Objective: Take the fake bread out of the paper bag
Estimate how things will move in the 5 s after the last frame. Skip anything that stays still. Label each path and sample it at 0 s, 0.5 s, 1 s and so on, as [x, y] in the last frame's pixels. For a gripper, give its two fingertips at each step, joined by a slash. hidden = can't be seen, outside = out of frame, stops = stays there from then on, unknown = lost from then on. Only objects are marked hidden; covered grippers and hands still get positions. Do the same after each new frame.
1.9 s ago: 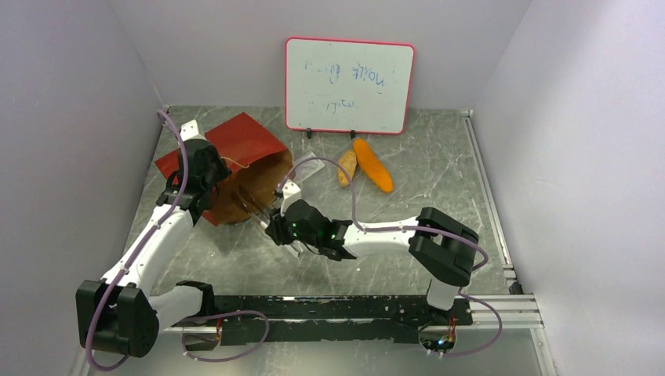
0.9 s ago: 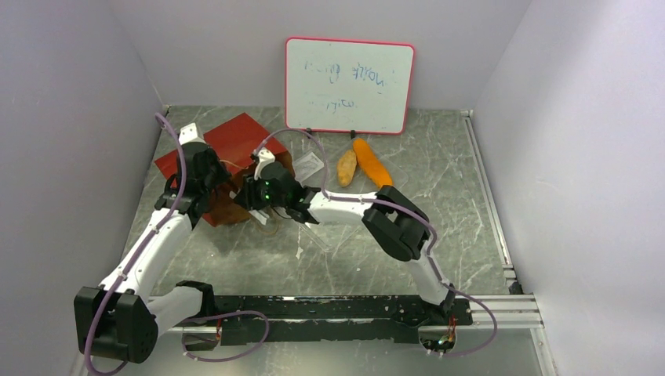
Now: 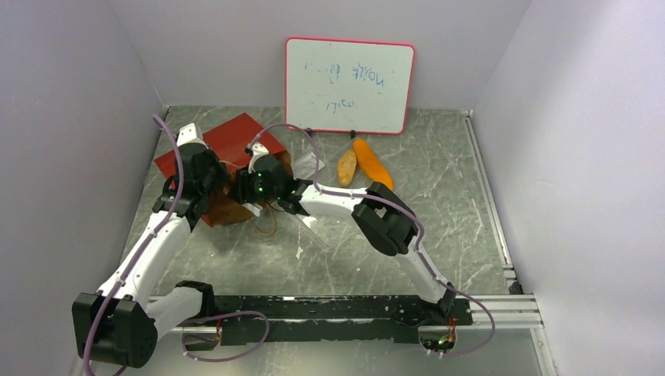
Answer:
metal tongs with white handle: [226, 188] [222, 187] [219, 186] [219, 188] [231, 194] [246, 197] [262, 215] [281, 221] [319, 210] [354, 214] [371, 222]
dark brown bread piece: hidden hidden hidden hidden hidden hidden [223, 185] [240, 185] [289, 161] [340, 167] [366, 178]
robot's right gripper: [229, 195]/[238, 192] [226, 193]/[235, 190] [222, 191]/[233, 187] [222, 193]/[230, 190] [236, 199]/[243, 196] [248, 202]/[256, 199] [263, 221]/[270, 218] [280, 228]/[287, 224] [319, 214]/[328, 213] [360, 218]/[370, 220] [369, 226]/[378, 228]

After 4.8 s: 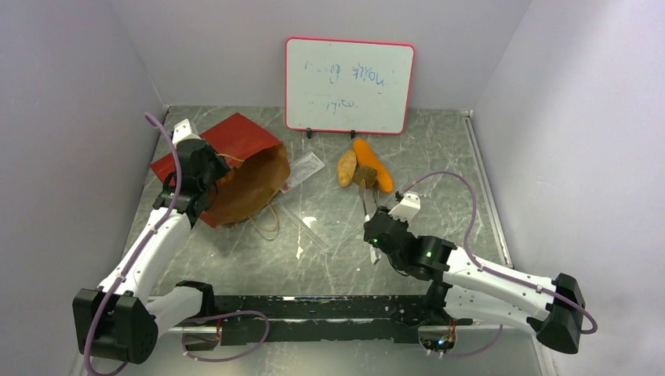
metal tongs with white handle: [370, 220] [372, 224] [370, 226] [371, 228] [366, 236] [358, 245] [337, 252] [303, 237] [266, 215] [247, 201] [243, 197]
dark brown bread piece: [365, 177] [369, 182] [369, 184] [369, 185] [360, 189] [354, 192] stops
robot's right gripper: [368, 223]/[377, 226] [368, 228]/[377, 230] [365, 230]/[376, 234] [366, 231]/[377, 235] [363, 238]/[374, 241] [357, 247]/[368, 249] [338, 261]/[348, 261] [303, 248]/[313, 246] [261, 218]/[270, 216] [247, 204]/[256, 203] [239, 198]/[248, 198]

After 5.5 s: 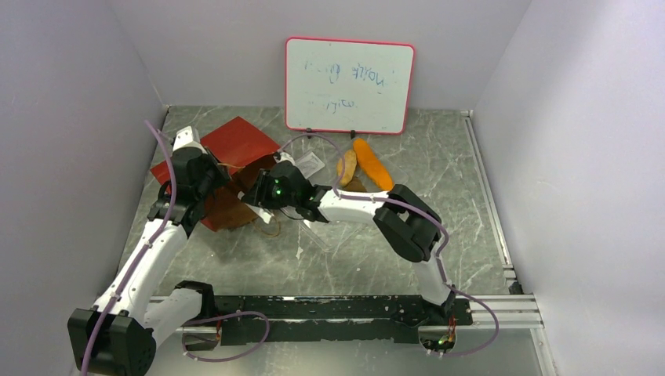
red paper bag: [220, 172] [220, 172] [220, 172] [220, 172] [219, 172] [209, 179] stops
metal tongs with white handle: [239, 194] [238, 195] [237, 195] [235, 196] [232, 195] [225, 193] [223, 195] [229, 200] [245, 206] [273, 213] [315, 217]
yellow bread slice: hidden hidden hidden hidden hidden hidden hidden hidden hidden [233, 182] [277, 175]
robot's right gripper: [243, 200]/[252, 201] [242, 200]/[250, 203] [241, 201]/[249, 203] [238, 203]/[246, 207] [236, 199]/[243, 204] [229, 195]/[235, 200] [228, 198]/[231, 200] [235, 204]/[238, 207] [248, 209]/[251, 211] [275, 219]/[278, 221] [317, 223]/[319, 225]

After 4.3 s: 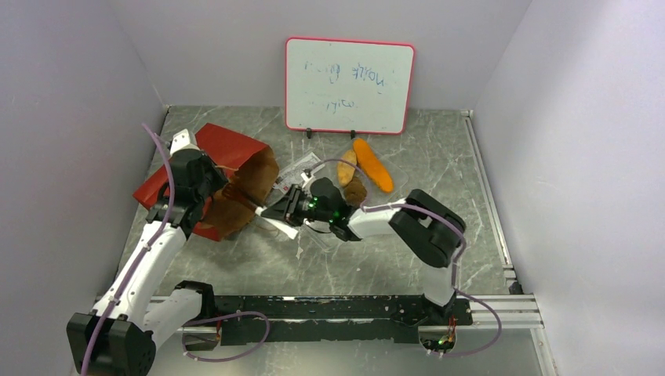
metal tongs with white handle: [260, 212] [301, 216] [333, 220] [343, 223] [346, 224] [346, 221] [320, 218] [279, 214] [251, 209] [240, 208] [238, 212]
yellow bread slice: [218, 185] [263, 177] [301, 178] [317, 185] stops
robot's right gripper: [263, 214]/[266, 216] [305, 226]/[307, 227] [336, 221]/[339, 223] [342, 224]/[345, 227] [345, 226]/[350, 232] [350, 219]/[354, 224] [326, 220]/[332, 224] [280, 222]/[287, 225] [251, 211]/[258, 215] [242, 211]/[250, 216] [236, 211]/[244, 216]

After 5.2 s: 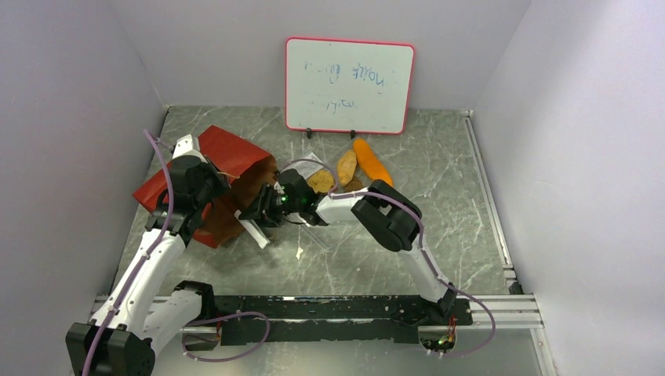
red paper bag: [209, 185] [209, 185] [209, 186] [209, 187] [209, 187] [207, 187] [202, 189] [195, 192] [201, 192] stops
metal tongs with white handle: [237, 214] [237, 218] [234, 221] [235, 214] [240, 213] [234, 208] [227, 207] [220, 209] [234, 213] [261, 216] [295, 214]
yellow bread slice: hidden hidden hidden hidden hidden hidden hidden hidden hidden [229, 199] [256, 187]
robot's right gripper: [240, 218]/[247, 224] [241, 223]/[248, 229] [238, 221]/[244, 228] [239, 213]/[245, 219] [247, 214]/[254, 221] [240, 208]/[245, 215] [232, 207]/[238, 214] [225, 211]/[229, 216] [239, 216]/[240, 218] [267, 220]/[269, 223] [298, 216]/[299, 218]

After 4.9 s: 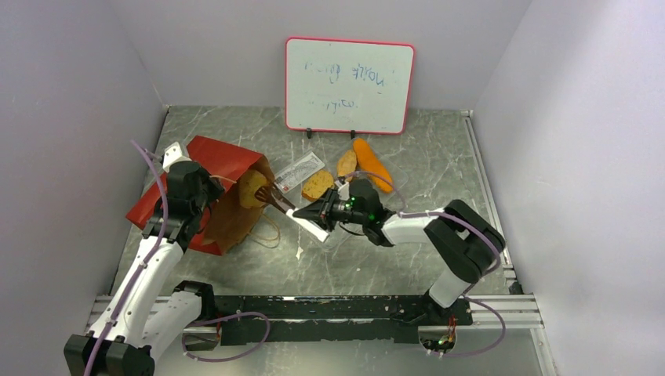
metal tongs with white handle: [292, 214] [319, 212] [337, 212] [347, 213] [351, 210] [339, 211] [317, 216] [294, 221] [263, 213] [250, 208] [243, 204]
yellow bread slice: [253, 189] [280, 175] [304, 175] [317, 178] stops
robot's right gripper: [294, 216]/[295, 218] [322, 210]/[323, 212] [341, 214]/[341, 217] [350, 216]/[351, 218] [352, 211]/[352, 218] [355, 210]/[356, 216] [334, 204]/[337, 208] [298, 224]/[302, 226] [266, 216]/[272, 218] [253, 209]/[259, 212] [246, 206]/[253, 209]

